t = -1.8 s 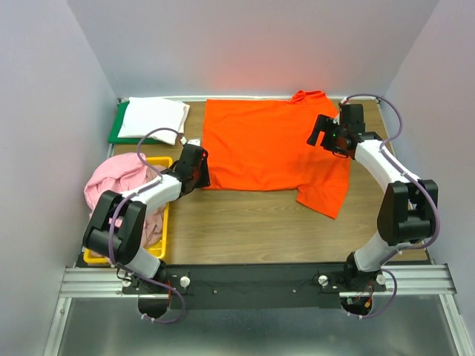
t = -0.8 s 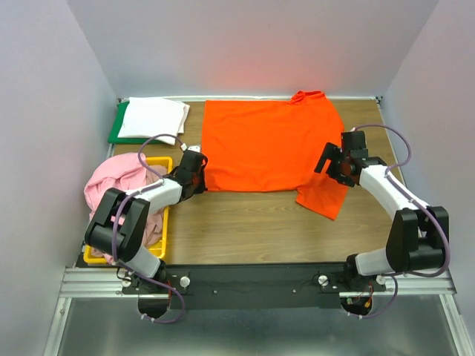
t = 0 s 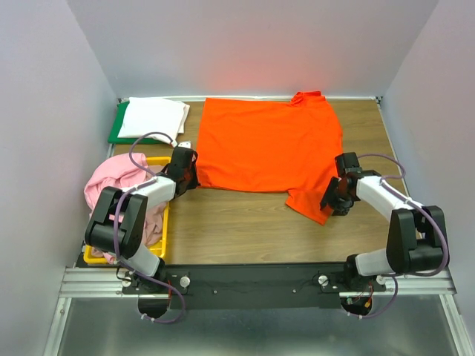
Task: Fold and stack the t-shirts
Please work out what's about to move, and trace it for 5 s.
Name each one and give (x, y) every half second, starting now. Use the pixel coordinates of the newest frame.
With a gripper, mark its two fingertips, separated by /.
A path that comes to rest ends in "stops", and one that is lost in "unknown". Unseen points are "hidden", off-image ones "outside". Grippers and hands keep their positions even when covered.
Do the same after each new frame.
orange t-shirt: (272, 150) (272, 150) (272, 150) (272, 150) (272, 151) (272, 153) (272, 150) (272, 146) (272, 140) (272, 137) (272, 136)
robot's left gripper: (194, 181)/(194, 181) (196, 181)/(196, 181) (196, 181)/(196, 181) (196, 181)/(196, 181) (195, 181)/(195, 181) (193, 182)/(193, 182) (198, 176)/(198, 176) (200, 160)/(200, 160) (202, 149)/(202, 149) (198, 145)/(198, 145) (201, 145)/(201, 145)
robot's right gripper: (322, 208)/(332, 214) (319, 217)/(325, 220) (319, 221)/(325, 223) (321, 222)/(321, 222) (322, 224)/(322, 224) (325, 225)/(325, 225) (323, 196)/(323, 196) (323, 161)/(323, 161) (324, 143)/(324, 143) (326, 131)/(326, 131) (322, 130)/(322, 130)

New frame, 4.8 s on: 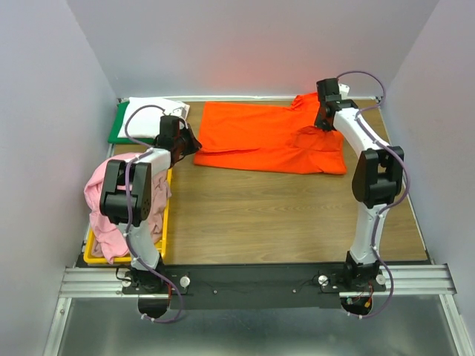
orange t-shirt: (272, 136) (272, 136) (272, 136) (273, 137) (274, 138) (274, 139) (275, 150) (276, 165) (276, 172) (276, 173) (278, 184)
robot's left gripper: (200, 145)/(200, 145) (194, 144)/(206, 141) (206, 135)/(222, 133) (213, 157)/(228, 155) (209, 157)/(225, 155) (223, 149)/(239, 149) (224, 163)/(240, 163) (224, 187)/(240, 186) (227, 182)/(247, 182) (227, 184)/(246, 184) (229, 200)/(247, 200)
robot's right gripper: (324, 128)/(324, 128) (314, 129)/(330, 133) (308, 139)/(327, 144) (302, 163)/(321, 169) (307, 166)/(327, 172) (299, 148)/(319, 152) (290, 164)/(309, 167) (295, 187)/(314, 192) (294, 174)/(314, 179) (292, 177)/(311, 181) (298, 193)/(316, 199)

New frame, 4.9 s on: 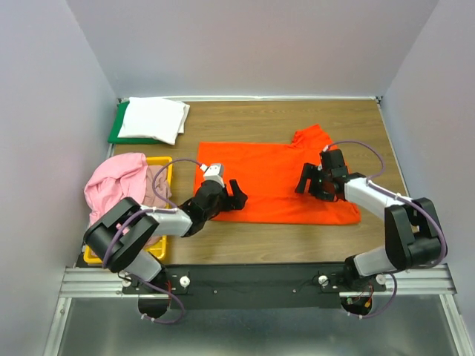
orange t-shirt: (278, 181) (282, 198) (282, 200) (282, 200) (282, 200) (282, 200) (282, 200) (282, 200) (282, 200) (282, 200) (282, 193)
robot's left gripper: (228, 197)/(246, 197) (232, 222)/(250, 221) (209, 176)/(230, 173) (200, 170)/(220, 168) (198, 170)/(217, 168) (195, 162)/(214, 160) (193, 163)/(206, 162) (194, 163)/(201, 162) (195, 164)/(199, 163) (197, 164)/(197, 164) (200, 158)/(200, 158)
robot's right gripper: (297, 191)/(315, 196) (302, 202)/(321, 209) (302, 150)/(321, 156) (309, 130)/(320, 133) (310, 133)/(317, 134) (313, 135)/(313, 135) (319, 137)/(319, 137) (320, 137)/(320, 137) (320, 137)/(320, 137) (320, 137)/(320, 137) (323, 135)/(323, 135)

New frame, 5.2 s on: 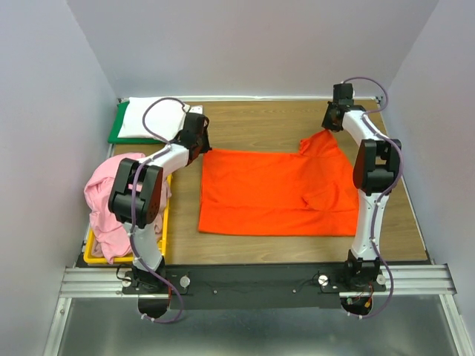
robot's left gripper: (204, 145)/(204, 145) (205, 134)/(205, 134) (202, 146)/(202, 146) (199, 151)/(199, 151) (196, 161)/(196, 161) (195, 168)/(195, 168) (184, 175)/(199, 172) (207, 157)/(223, 156) (231, 167)/(245, 168) (229, 174)/(243, 174) (228, 174)/(242, 175)
robot's right gripper: (326, 128)/(326, 128) (329, 122)/(329, 122) (337, 140)/(337, 140) (341, 150)/(341, 150) (343, 164)/(343, 164) (344, 172)/(344, 172) (337, 181)/(352, 188) (329, 174)/(343, 180) (332, 165)/(344, 170) (339, 167)/(349, 172) (344, 172)/(344, 172)

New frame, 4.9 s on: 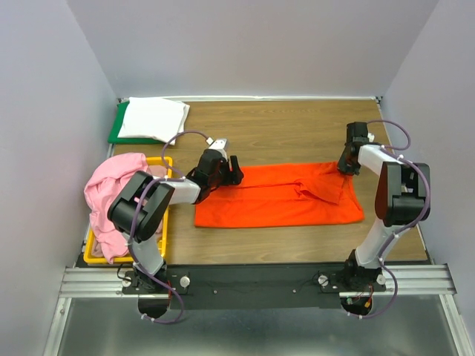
orange t-shirt: (279, 195) (286, 190) (293, 185) (296, 182) (297, 182) (298, 177) (300, 169) (295, 171) (295, 171) (292, 170) (286, 167)
robot's left gripper: (228, 174)/(243, 175) (224, 182)/(239, 182) (226, 200)/(240, 200) (227, 190)/(243, 192) (229, 192)/(243, 196) (241, 206)/(254, 211) (264, 227)/(276, 233) (269, 220)/(282, 226) (274, 219)/(287, 226) (275, 220)/(288, 227) (271, 220)/(285, 226)
robot's right gripper: (343, 173)/(345, 173) (342, 156)/(342, 156) (331, 133)/(338, 136) (328, 125)/(346, 132) (317, 156)/(334, 164) (314, 144)/(331, 151) (296, 125)/(312, 131) (290, 127)/(307, 133) (297, 140)/(315, 146) (292, 143)/(309, 149) (276, 137)/(293, 141)

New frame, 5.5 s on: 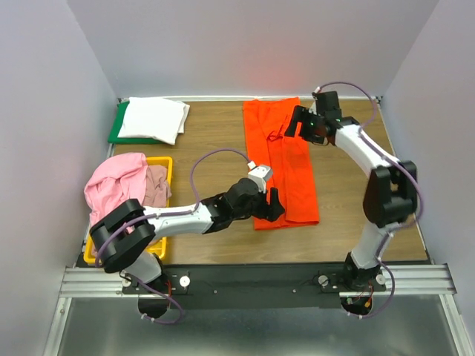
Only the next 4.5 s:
robot's left gripper: (269, 204)/(284, 210) (253, 216)/(268, 222) (247, 220)/(262, 224) (245, 218)/(260, 221) (242, 218)/(257, 221) (247, 222)/(254, 223) (251, 223)/(258, 224) (255, 225)/(259, 226) (257, 226)/(257, 226) (256, 215)/(256, 215)
robot's right gripper: (285, 135)/(304, 140) (303, 185)/(322, 190) (309, 204)/(321, 208) (308, 214)/(319, 217) (315, 218)/(319, 220) (315, 220)/(315, 220) (315, 220)/(315, 220) (315, 220)/(315, 220) (314, 219)/(314, 219) (316, 201)/(316, 201)

